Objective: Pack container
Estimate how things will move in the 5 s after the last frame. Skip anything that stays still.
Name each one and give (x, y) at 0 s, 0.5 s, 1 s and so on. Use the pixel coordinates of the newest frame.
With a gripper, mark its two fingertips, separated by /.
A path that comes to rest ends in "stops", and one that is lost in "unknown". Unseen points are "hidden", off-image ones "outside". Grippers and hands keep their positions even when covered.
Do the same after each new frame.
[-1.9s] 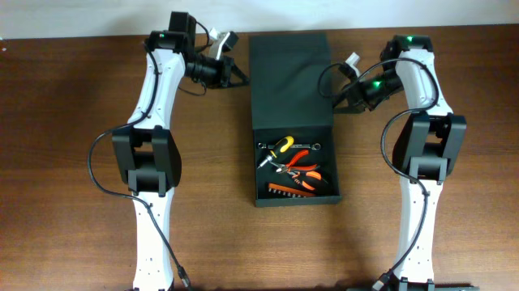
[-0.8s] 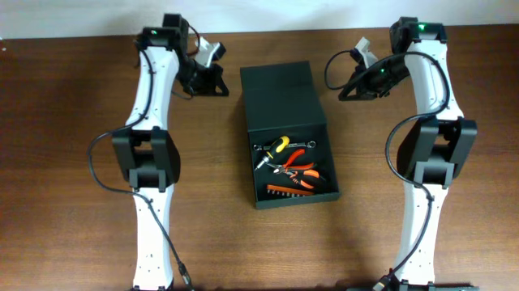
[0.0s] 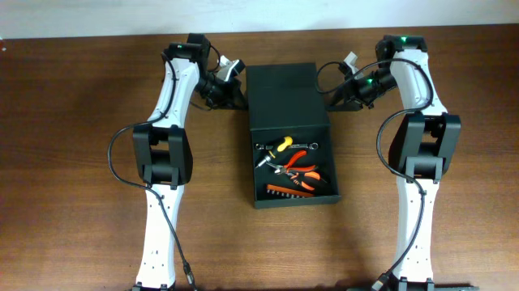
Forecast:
dark green hinged box: (290, 135) (291, 135) (291, 131) (291, 118) (292, 113) (294, 127) (296, 168) stops
robot's left gripper: (251, 105)/(251, 105) (251, 105)/(251, 105) (256, 100)/(256, 100) (256, 80)/(256, 80) (259, 73)/(259, 73) (260, 64)/(260, 64) (291, 63)/(291, 63) (255, 64)/(255, 64) (206, 92)/(206, 92) (187, 109)/(187, 109) (180, 121)/(180, 121)
robot's right gripper: (327, 107)/(328, 108) (325, 116)/(325, 116) (321, 115)/(321, 116) (320, 99)/(321, 99) (324, 82)/(325, 82) (331, 66)/(332, 66) (342, 61)/(345, 61) (356, 105)/(361, 104) (326, 163)/(331, 162) (310, 173)/(314, 171) (313, 167)/(318, 165)

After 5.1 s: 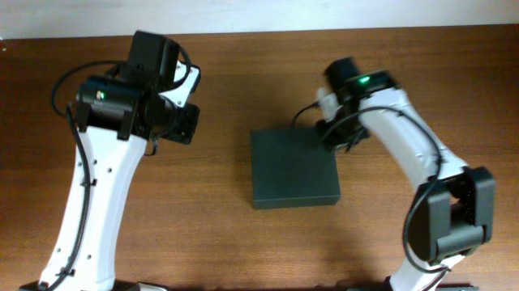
robot's left gripper: (180, 124)/(180, 124) (163, 158)/(164, 159) (136, 185)/(181, 189) (125, 186)/(174, 188) (125, 186)/(174, 188) (126, 187)/(174, 189) (126, 187)/(174, 189) (126, 187)/(174, 189) (125, 191)/(175, 192) (148, 183)/(191, 187) (149, 182)/(193, 189)
robot's right gripper: (326, 151)/(331, 149) (409, 129)/(417, 130) (400, 178)/(448, 181) (400, 187)/(449, 190) (393, 192)/(443, 191) (369, 172)/(413, 166) (367, 177)/(410, 174) stops

